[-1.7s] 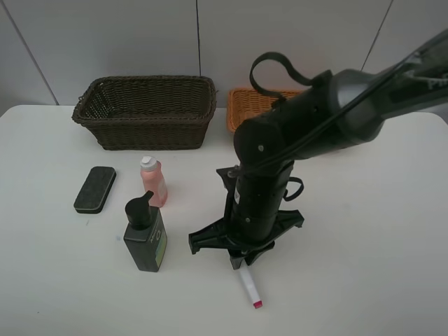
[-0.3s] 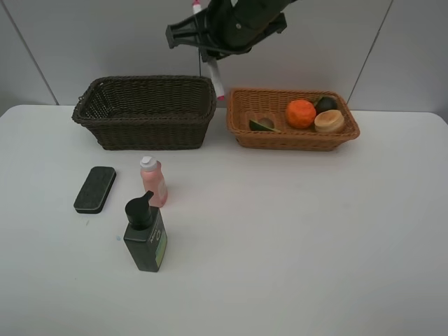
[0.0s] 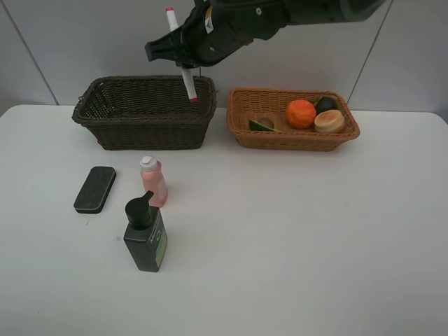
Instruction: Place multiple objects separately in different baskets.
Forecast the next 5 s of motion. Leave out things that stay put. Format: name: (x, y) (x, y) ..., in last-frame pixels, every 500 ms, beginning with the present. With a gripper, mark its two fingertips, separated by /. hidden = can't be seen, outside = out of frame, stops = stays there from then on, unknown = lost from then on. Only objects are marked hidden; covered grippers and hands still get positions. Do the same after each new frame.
white marker with red ends: (181, 55) (172, 72) (164, 87) (162, 92) (151, 125) stops
right gripper: (179, 66)/(189, 66) (170, 83)/(179, 81) (162, 97)/(170, 94) (160, 97)/(170, 93) (150, 101)/(181, 91) (151, 99)/(182, 90) (159, 88)/(194, 83) (163, 72)/(208, 64) (153, 87)/(207, 75) (147, 106)/(208, 95) (240, 124)/(277, 121)

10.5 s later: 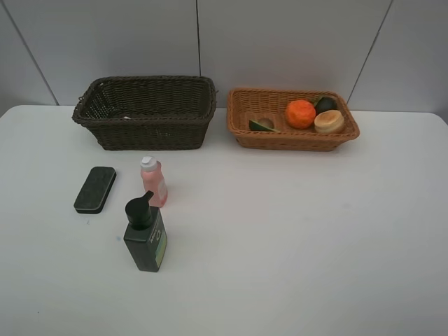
dark pump bottle: (145, 233) (145, 233) (145, 233) (145, 233) (145, 233) (145, 233) (145, 233) (145, 233) (144, 235) (144, 234) (142, 182)
left gripper: outside outside (72, 137)/(134, 140) (99, 168)/(160, 173) (105, 191)/(165, 197) (109, 205)/(168, 213) (113, 219)/(170, 228) (118, 226)/(171, 236) (126, 230)/(165, 238) (129, 228)/(159, 236) (124, 175)/(158, 184)

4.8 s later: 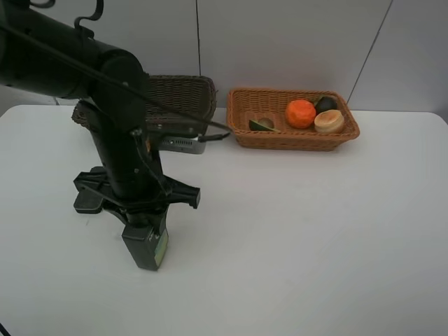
dark pump bottle: (144, 231) (138, 110) (130, 91) (120, 98) (111, 106) (112, 110) (114, 115) stops
left gripper: (130, 225)/(160, 233) (117, 101)/(155, 110) (109, 83)/(144, 90) (103, 93)/(132, 96) (97, 102)/(119, 102) (92, 104)/(125, 104) (87, 106)/(130, 105) (49, 73)/(103, 70) (10, 91)/(78, 90) (6, 171)/(75, 167) (33, 183)/(91, 180)

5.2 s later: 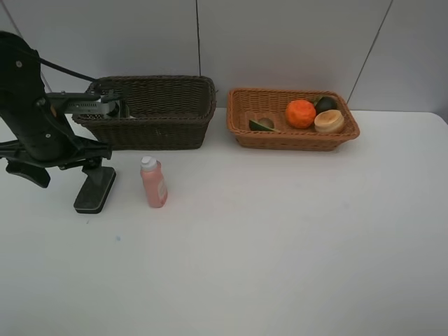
black board eraser: (95, 190) (95, 190) (95, 190) (94, 190) (93, 190) (92, 191) (79, 145) (99, 32) (120, 29) (138, 57) (156, 86)
left gripper: (46, 187)/(99, 185) (65, 193)/(112, 193) (68, 197)/(113, 198) (73, 196)/(109, 197) (76, 195)/(106, 197) (74, 196)/(105, 198) (58, 154)/(94, 152) outside outside outside (148, 96)/(172, 99)

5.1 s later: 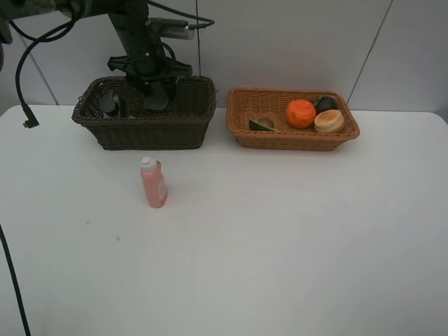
black board eraser: (160, 93) (170, 120) (170, 123) (170, 123) (170, 123) (170, 123) hidden hidden hidden hidden hidden
left gripper: (148, 96)/(172, 99) (140, 100)/(178, 104) (136, 96)/(176, 96) (142, 65)/(191, 61) (122, 100)/(179, 98) (108, 148)/(167, 149) (114, 174)/(169, 174) (121, 179)/(171, 179) (128, 184)/(173, 184) (135, 188)/(171, 187) (142, 188)/(163, 187)

